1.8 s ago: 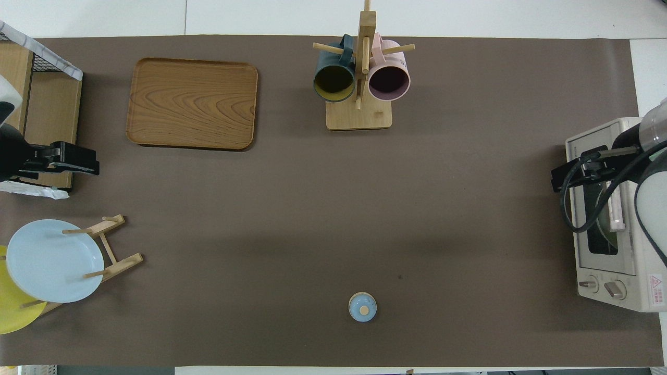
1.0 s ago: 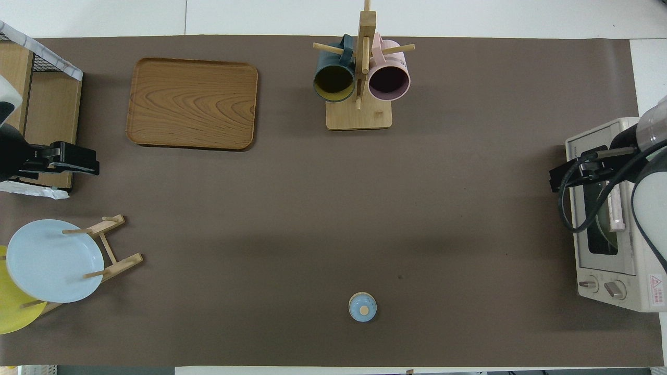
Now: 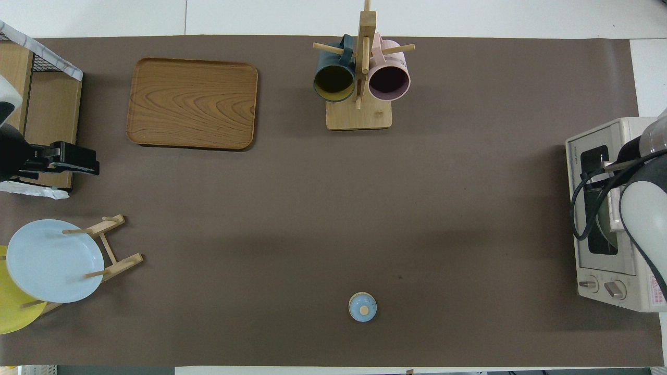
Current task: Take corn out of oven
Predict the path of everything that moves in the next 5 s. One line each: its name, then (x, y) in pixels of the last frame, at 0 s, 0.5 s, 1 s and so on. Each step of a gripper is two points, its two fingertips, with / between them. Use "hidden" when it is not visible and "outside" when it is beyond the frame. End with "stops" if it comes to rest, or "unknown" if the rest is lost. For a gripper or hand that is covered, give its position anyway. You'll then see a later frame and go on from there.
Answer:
toaster oven door: (599, 197) (599, 197) (599, 197) (596, 198) (575, 200) (553, 203) (543, 204) stops
robot's right gripper: (594, 186)/(593, 187) (608, 201)/(607, 201) (617, 207)/(617, 207) (614, 207)/(613, 207) (566, 208)/(565, 208) (519, 209)/(519, 209) (506, 210)/(505, 210) (499, 212)/(499, 212) (476, 215)/(476, 215) (513, 208)/(496, 207) (564, 213)/(543, 212)

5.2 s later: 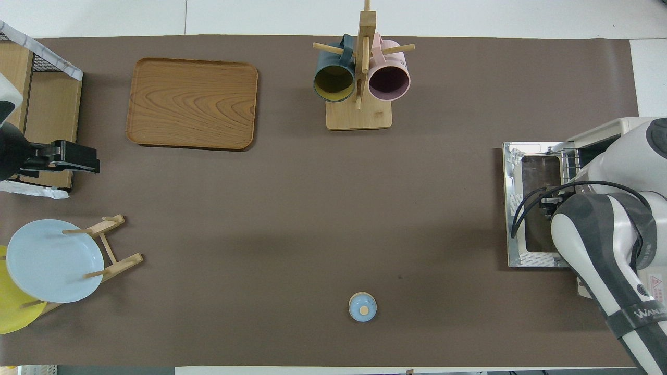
pale green plate: hidden (603, 214) (595, 213) (595, 218) (565, 211) (502, 214) (435, 217) (368, 221) stops
robot's left gripper: (93, 164)/(35, 168) (94, 162)/(36, 166) (95, 160)/(37, 164) (95, 158)/(37, 162) (95, 158)/(37, 162) (97, 159)/(39, 163) (102, 162)/(46, 165) (91, 163)/(37, 163) (86, 166)/(34, 162) (90, 165)/(39, 162) (117, 165)/(68, 158)
robot's right gripper: (569, 217)/(549, 215) (563, 216)/(545, 215) (568, 222)/(551, 221) (562, 223)/(561, 224) (536, 224)/(534, 224) (472, 226)/(471, 226) (394, 218)/(393, 218) (325, 227)/(324, 227) (329, 224)/(328, 224) (332, 215)/(313, 215) (395, 185)/(373, 185)

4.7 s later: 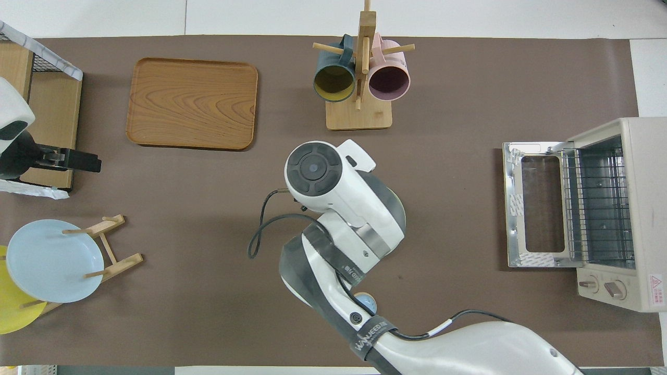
toaster oven door: (540, 204) (540, 204) (540, 204) (540, 204) (540, 204) (540, 204) (540, 204) (541, 204) (547, 203) (564, 201) (579, 199)
yellow corn cob: hidden hidden (371, 221) (371, 221) (371, 221) (371, 221) (371, 221) (371, 220) (368, 216) (342, 200) (277, 157)
robot's left gripper: (94, 163)/(43, 159) (159, 168)/(115, 159) (255, 189)/(217, 174) (336, 216)/(300, 200) (385, 221)/(349, 207) (384, 214)/(349, 201) (387, 220)/(352, 207) (387, 222)/(354, 211) (380, 218)/(359, 211) (352, 197)/(330, 192) (265, 147)/(241, 148)
robot's right gripper: (343, 202)/(323, 201) (428, 186)/(405, 186) (456, 217)/(454, 217) (503, 229)/(503, 229) (500, 234)/(500, 234) (504, 239)/(503, 239) (504, 243)/(503, 243) (504, 243)/(504, 243) (512, 242)/(511, 242) (562, 235)/(561, 236) (628, 236)/(624, 237)

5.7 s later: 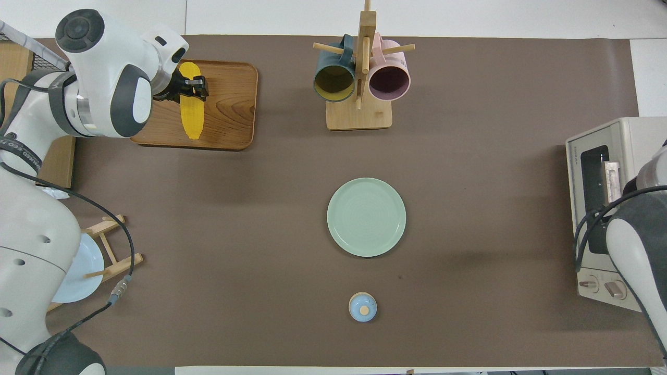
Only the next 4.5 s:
robot's left gripper: (202, 95)/(181, 98) (205, 92)/(184, 95) (209, 90)/(175, 92) (180, 79)/(140, 82) (148, 93)/(101, 97) (112, 139)/(56, 143) (101, 181)/(42, 186) (111, 183)/(52, 186) (108, 178)/(50, 182) (106, 177)/(49, 183)
robot's right gripper: (617, 218)/(608, 220) (565, 212)/(556, 214) (562, 214)/(561, 214) (572, 197)/(544, 202) (599, 189)/(547, 197) (608, 185)/(554, 193) (617, 185)/(562, 193) (623, 186)/(568, 192) stops

